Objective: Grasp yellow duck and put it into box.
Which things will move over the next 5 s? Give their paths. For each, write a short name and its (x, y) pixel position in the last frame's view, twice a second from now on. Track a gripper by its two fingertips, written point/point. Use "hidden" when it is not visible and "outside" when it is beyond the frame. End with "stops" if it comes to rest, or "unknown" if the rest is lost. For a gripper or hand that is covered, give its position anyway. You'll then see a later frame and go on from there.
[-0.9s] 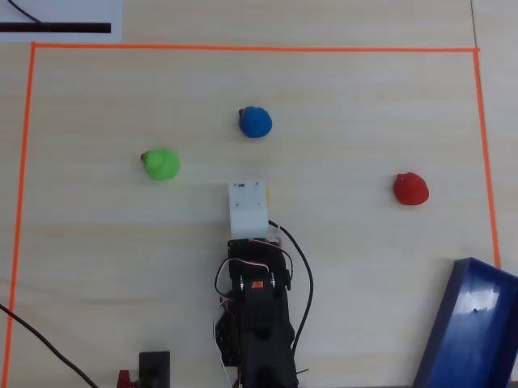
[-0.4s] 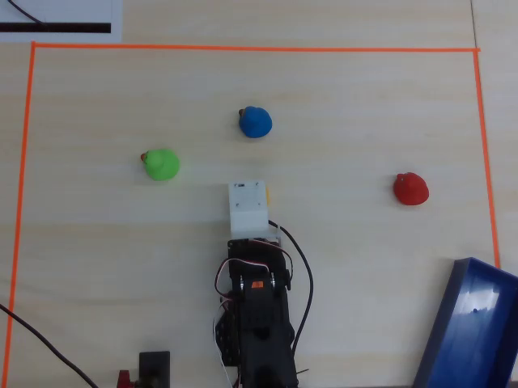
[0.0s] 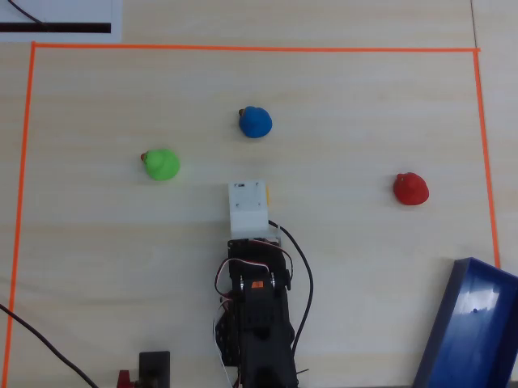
yellow duck: (253, 196) (253, 196) (253, 196) (253, 196) (253, 196) (253, 196) (253, 196) (253, 196) (253, 196) (258, 196) (278, 185)
gripper: (252, 243)/(252, 243) (252, 243)/(252, 243) (252, 243)/(252, 243) (252, 243)/(252, 243) (249, 243)/(249, 243) (258, 223)/(252, 223) (266, 220)/(230, 217) (264, 197)/(226, 195) (265, 206)/(228, 203) (269, 194)/(251, 193) (277, 178)/(273, 177)

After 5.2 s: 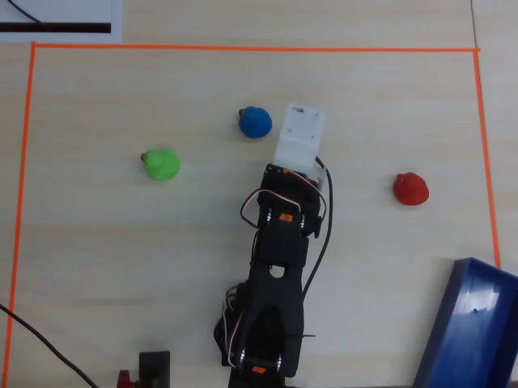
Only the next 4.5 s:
yellow duck: (286, 181) (409, 221) (453, 272) (498, 322) (493, 319) stops
gripper: (294, 168)/(291, 167) (417, 233)/(415, 230) (477, 313)/(477, 309) (495, 320)/(496, 317) (504, 331)/(509, 310) (514, 303)/(516, 296) (382, 195)/(382, 195) (255, 230)/(255, 230) (247, 244)/(247, 244) (251, 242)/(251, 242)

